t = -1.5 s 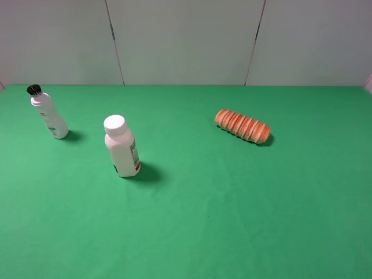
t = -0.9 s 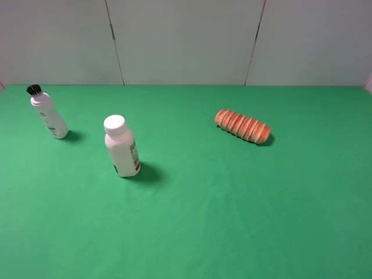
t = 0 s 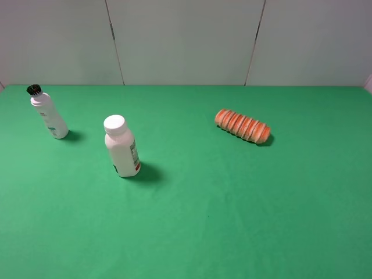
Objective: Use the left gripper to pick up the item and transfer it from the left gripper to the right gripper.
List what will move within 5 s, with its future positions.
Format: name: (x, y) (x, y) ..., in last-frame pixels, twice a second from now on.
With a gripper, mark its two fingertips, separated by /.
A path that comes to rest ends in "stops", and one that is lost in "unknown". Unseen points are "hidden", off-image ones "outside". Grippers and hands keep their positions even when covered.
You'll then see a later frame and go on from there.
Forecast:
left gripper: outside outside outside outside outside (0, 73)/(28, 75) (0, 90)/(45, 92) (11, 104)/(59, 105) (20, 113)/(65, 115) (30, 114)/(59, 115) (34, 113)/(56, 114)

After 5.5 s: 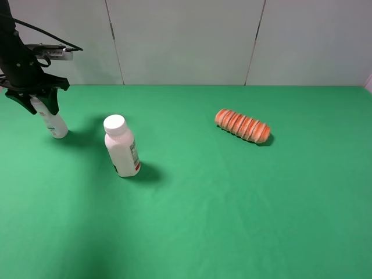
slim white bottle with black brush cap: (49, 115) (48, 89) (48, 65) (91, 69) (131, 70) (166, 75) (207, 91) (240, 104) (250, 107) (251, 106) (252, 105)
left gripper: (34, 113)/(56, 114) (33, 90)/(56, 88) (31, 66)/(55, 62) (75, 66)/(98, 64) (115, 64)/(139, 63) (150, 68)/(174, 65) (189, 85)/(214, 76) (220, 98)/(246, 87) (228, 101)/(255, 89) (230, 100)/(256, 87) (231, 99)/(257, 86)
right gripper: outside outside outside outside outside outside outside outside (368, 137)/(371, 102) (343, 131)/(371, 96) (305, 133)/(352, 96)

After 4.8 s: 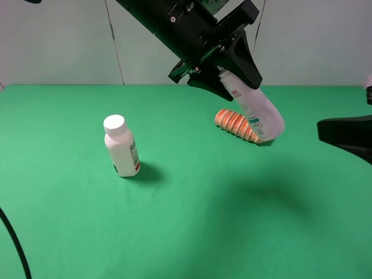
left gripper: (231, 99)/(257, 86) (231, 99)/(257, 86) (231, 99)/(257, 86) (231, 99)/(257, 86) (231, 99)/(257, 86) (231, 99)/(257, 86) (231, 99)/(257, 86) (230, 100)/(257, 87) (228, 102)/(262, 83) (222, 103)/(275, 73) (213, 96)/(267, 66)
right gripper: (318, 130)/(367, 95) (279, 140)/(321, 99) (245, 146)/(282, 100) (228, 140)/(267, 96) (220, 134)/(260, 91) (221, 129)/(258, 90) (227, 126)/(257, 95) (229, 124)/(255, 98) stops

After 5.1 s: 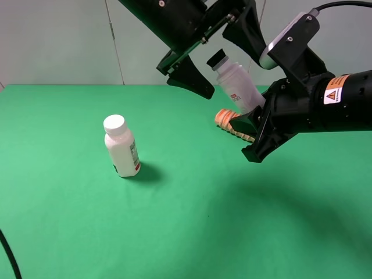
left gripper: (211, 95)/(264, 64) (176, 73)/(227, 39) (119, 24)/(171, 0) outside outside outside outside outside outside outside outside
right gripper: (230, 124)/(254, 101) (230, 124)/(254, 101) (230, 124)/(254, 101) (231, 126)/(254, 102) (231, 127)/(255, 103) (231, 127)/(255, 103) (231, 127)/(255, 103) (231, 127)/(255, 103) (231, 126)/(255, 103) (231, 128)/(256, 104) (232, 132)/(257, 109)

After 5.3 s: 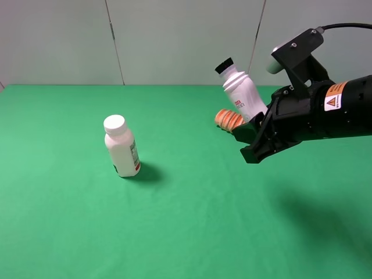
slim white bottle with black brush cap: (253, 109) (274, 115) (300, 128) (301, 154) (293, 155) (305, 158) (311, 162) (313, 168) (314, 172) stops
right gripper: (233, 134)/(258, 112) (255, 141)/(280, 120) (282, 152)/(306, 135) (286, 175)/(309, 162) (280, 177)/(305, 167) (291, 178)/(317, 170) (293, 178)/(323, 173) (288, 178)/(327, 174) (286, 178)/(329, 175) (286, 176)/(330, 173) (295, 148)/(342, 145)

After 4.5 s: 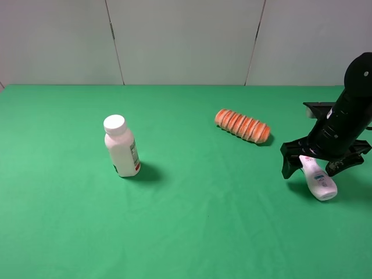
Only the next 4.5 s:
right gripper: (285, 177)/(329, 174) (295, 148)/(342, 145) outside outside outside outside outside outside outside outside

